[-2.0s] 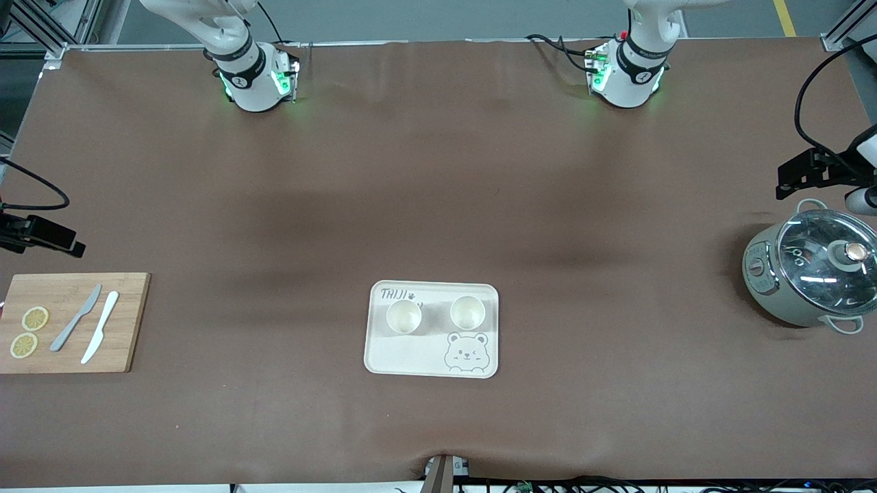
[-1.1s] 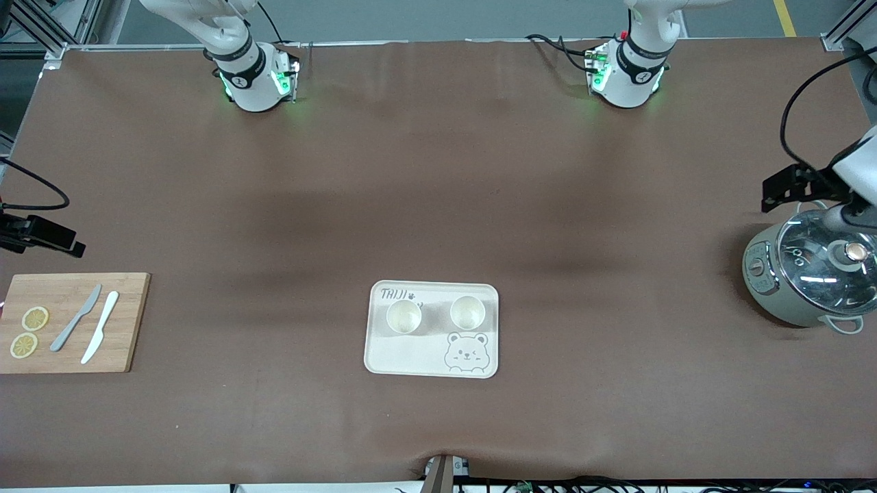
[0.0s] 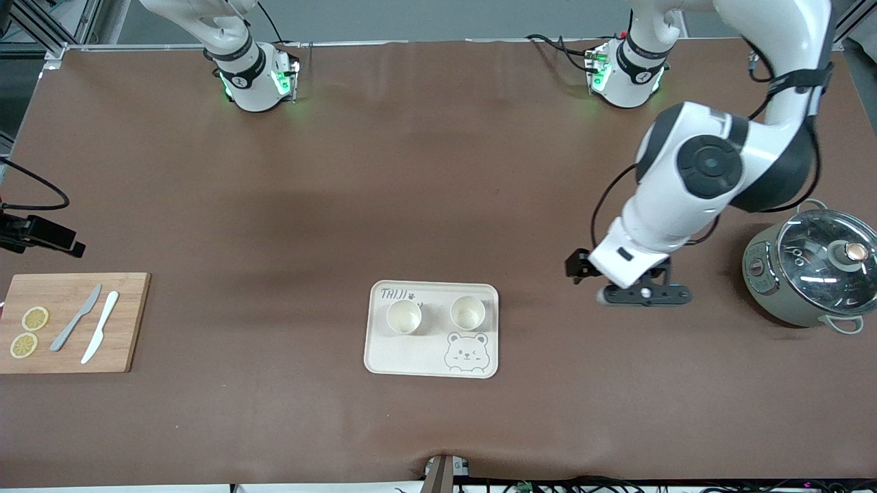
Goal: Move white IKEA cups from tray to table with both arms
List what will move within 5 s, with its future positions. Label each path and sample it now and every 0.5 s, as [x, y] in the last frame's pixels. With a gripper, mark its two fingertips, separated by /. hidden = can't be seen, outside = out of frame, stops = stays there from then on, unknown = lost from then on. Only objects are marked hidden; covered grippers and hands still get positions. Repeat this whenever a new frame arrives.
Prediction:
white cup: [467, 314] [467, 314] [467, 314] [467, 314] [467, 314] [467, 314] [467, 314] [467, 314] [475, 308] [507, 284] [571, 242]
robot's left gripper: [579, 279]/[627, 280] [519, 284]/[564, 288] [475, 297]/[516, 304] [479, 318]/[518, 323] [476, 321]/[515, 326] [467, 316]/[506, 320] [463, 316]/[498, 316] [473, 319]/[481, 318] [481, 321]/[482, 321] [518, 290]/[520, 290] [591, 242]/[593, 242]
robot's right gripper: [28, 248]/[81, 252] [27, 248]/[81, 252] [27, 248]/[80, 252] [28, 248]/[82, 252] [29, 248]/[82, 252] [32, 248]/[85, 252] [32, 249]/[86, 252] [40, 250]/[93, 252] [47, 259]/[102, 260] [117, 275]/[169, 278] [198, 296]/[246, 304]

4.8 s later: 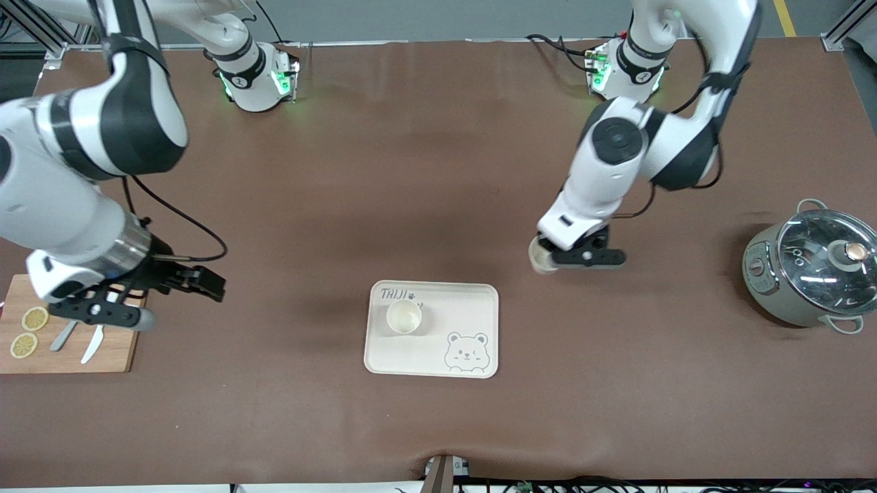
white cup: [545, 255] [613, 221] [645, 212] [658, 216] [659, 221] [661, 226] stops
robot's left gripper: [562, 258]/[563, 258] [627, 225]/[629, 225] [659, 219]/[660, 219] [669, 223]/[671, 224] [673, 234]/[674, 234] [672, 235]/[674, 235] [672, 237]/[673, 237] [665, 237]/[684, 241] [664, 237]/[700, 244] [671, 222]/[707, 229] [712, 210]/[754, 217]
robot's right gripper: [172, 290]/[221, 296] [240, 306]/[285, 312] [301, 317]/[343, 320] [329, 319]/[369, 320] [344, 321]/[384, 321] [354, 322]/[393, 321] [359, 321]/[398, 320] [367, 322]/[404, 320] [368, 322]/[403, 320] [383, 323]/[391, 322] [386, 323]/[388, 323]

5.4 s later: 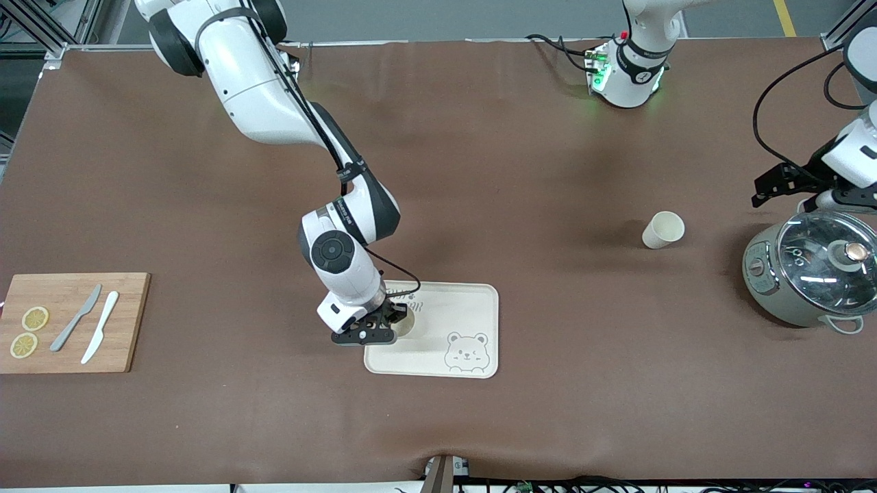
white cup: [399, 319] [375, 319] [293, 316] [246, 304] [206, 305] [205, 309] [214, 313] [220, 317] stops
robot's left gripper: [756, 204]/[804, 209] [774, 219]/[825, 219] [762, 201]/[818, 205] [713, 186]/[770, 189] [724, 163]/[784, 168] [730, 163]/[792, 167] [729, 153]/[792, 160] [724, 150]/[786, 158] [725, 152]/[787, 160] [728, 160]/[791, 167] [730, 161]/[793, 168]
robot's right gripper: [386, 324]/[388, 324] [364, 323]/[365, 323] [276, 320]/[278, 319] [235, 307]/[237, 307] [187, 314]/[189, 314] [193, 318]/[195, 317] [200, 322]/[202, 322] [208, 326]/[209, 325] [211, 327]/[212, 326] [213, 329]/[215, 328] [197, 333]/[226, 323]

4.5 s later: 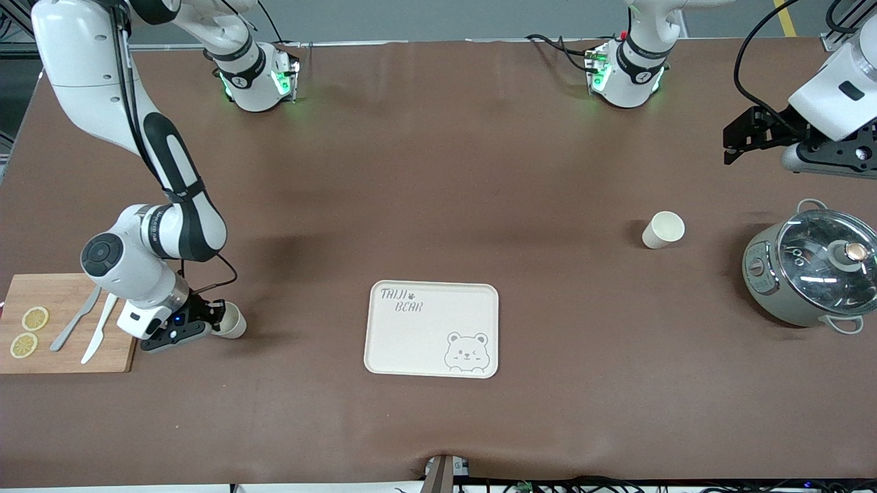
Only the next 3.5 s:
robot's right gripper: [212, 329]/[216, 328] [196, 334]/[227, 323] [178, 334]/[217, 320] [133, 324]/[175, 309] [79, 298]/[128, 288] [54, 266]/[108, 261] [35, 247]/[94, 245] [18, 240]/[77, 239]

